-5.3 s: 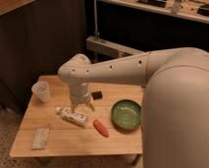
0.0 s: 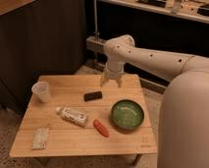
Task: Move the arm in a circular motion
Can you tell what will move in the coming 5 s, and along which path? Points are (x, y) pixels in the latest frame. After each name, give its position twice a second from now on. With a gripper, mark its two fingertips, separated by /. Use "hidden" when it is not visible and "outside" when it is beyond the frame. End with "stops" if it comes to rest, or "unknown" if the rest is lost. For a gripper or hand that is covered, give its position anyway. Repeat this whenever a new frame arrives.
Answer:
robot's right gripper: (100, 85)/(118, 85) (100, 85)/(118, 85) (100, 85)/(118, 85) (103, 90)/(114, 89) (103, 90)/(105, 89) (102, 94)/(104, 93) (90, 94)/(92, 94) (90, 91)/(91, 91) (90, 91)/(92, 91) (94, 90)/(95, 89) (99, 92)/(100, 92)

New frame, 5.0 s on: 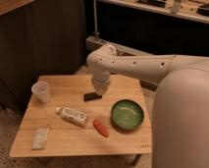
robot's right gripper: (99, 92)/(100, 92) (93, 94)/(94, 94) (95, 90)/(96, 90) (95, 93)/(97, 93) (96, 94)/(97, 93) (96, 93)/(98, 92) (97, 95)/(99, 94) (99, 93)/(100, 92) (100, 96)/(101, 95) (94, 95)/(95, 94) (98, 95)/(99, 94)

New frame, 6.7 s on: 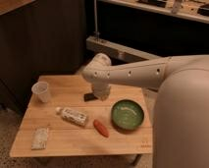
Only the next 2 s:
robot's right gripper: (102, 97)/(103, 97) (100, 96)/(102, 95) (96, 97)/(101, 93) (108, 94)/(125, 84) (123, 97)/(139, 92)

